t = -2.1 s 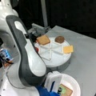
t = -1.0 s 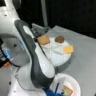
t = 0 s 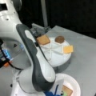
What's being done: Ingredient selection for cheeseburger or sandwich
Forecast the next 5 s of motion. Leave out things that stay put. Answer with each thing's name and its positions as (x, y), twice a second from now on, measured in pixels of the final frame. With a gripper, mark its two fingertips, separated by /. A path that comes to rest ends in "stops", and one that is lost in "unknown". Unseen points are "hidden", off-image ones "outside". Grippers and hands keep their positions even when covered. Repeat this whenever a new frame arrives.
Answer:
green lettuce slice: (62, 94) (62, 93) (63, 92) (63, 91) stops
robot gripper: (62, 94)/(61, 94) (63, 91)/(60, 94) (64, 88)/(59, 94) (62, 85)/(56, 94) (57, 80)/(51, 90) (51, 73)/(43, 83) (49, 57)/(40, 66) (47, 45)/(38, 53) (49, 41)/(42, 48) (51, 40)/(44, 47) (51, 40)/(44, 48)

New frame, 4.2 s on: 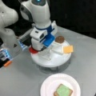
red tomato slice: (34, 50) (34, 50) (34, 50) (34, 50) (34, 50) (34, 50) (33, 52) (35, 56) (36, 57) (37, 59) (38, 60)
brown bread slice: hidden hidden hidden hidden hidden hidden (40, 41) (37, 44) (36, 45) (35, 47) (35, 48)
round brown patty: (60, 40) (60, 40) (60, 40) (60, 40) (60, 40) (60, 40) (57, 39) (52, 38) hidden hidden hidden
yellow cheese slice: (68, 49) (68, 49) (68, 49) (68, 49) (68, 49) (68, 49) (68, 47) (66, 44) (65, 43) (64, 42) (63, 41)
robot gripper: (50, 40)/(43, 47) (51, 40)/(44, 48) (51, 41)/(44, 48) (52, 41)/(45, 49) (52, 43)/(46, 50) (52, 44)/(46, 52) (51, 45)/(46, 53) (48, 45)/(48, 54) (48, 45)/(51, 54) (48, 46)/(54, 54) (48, 46)/(54, 54)

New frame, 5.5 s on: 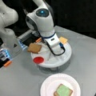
robot gripper: (48, 46)/(55, 53) (47, 41)/(52, 48) (46, 35)/(50, 43) (44, 35)/(44, 43) (43, 38)/(36, 46) (40, 45)/(31, 53) (37, 51)/(30, 60) (37, 53)/(30, 63) (37, 53)/(32, 63) (39, 53)/(33, 63) (40, 52)/(34, 63)

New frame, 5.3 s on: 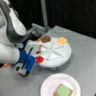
red tomato slice: (38, 60) (38, 60) (39, 60) (40, 60) (40, 59) (42, 62) (46, 68) (55, 77) (63, 85) (67, 90) (67, 90)
robot gripper: (40, 52)/(35, 63) (40, 53)/(35, 63) (40, 55)/(37, 61) (39, 58)/(38, 59) (39, 57)/(39, 59) (41, 60)/(40, 62) (45, 66)/(44, 67) (53, 75)/(52, 76) (61, 84)/(61, 85) (65, 89)/(64, 90) (65, 88)/(64, 91)

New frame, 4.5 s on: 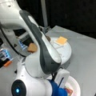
robot gripper: (65, 89)/(64, 90) (65, 88)/(64, 91) (66, 88)/(63, 92) (66, 86)/(62, 93) (65, 83)/(59, 93) (60, 78)/(52, 88) (54, 69)/(45, 79) (51, 56)/(42, 65) (50, 47)/(41, 55) (51, 42)/(43, 50) (53, 42)/(45, 49)

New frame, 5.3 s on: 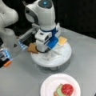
brown bread slice: (34, 48) (34, 48) (34, 48) (34, 48) (34, 48) (34, 49) (34, 52) (37, 57) (40, 60) stops
round brown patty: hidden hidden hidden hidden hidden hidden hidden (36, 46) (34, 49) (34, 50) (34, 50)
yellow cheese slice: (62, 41) (62, 41) (62, 41) (62, 41) (62, 41) (61, 40) (57, 39) (50, 39) (45, 40) (44, 40) (44, 40)
robot gripper: (55, 42)/(47, 49) (57, 41)/(49, 48) (56, 42)/(48, 49) (56, 43)/(48, 51) (55, 45)/(48, 52) (54, 45)/(48, 53) (52, 45)/(50, 53) (49, 45)/(54, 54) (49, 46)/(57, 54) (49, 46)/(57, 54) (46, 40)/(54, 47)

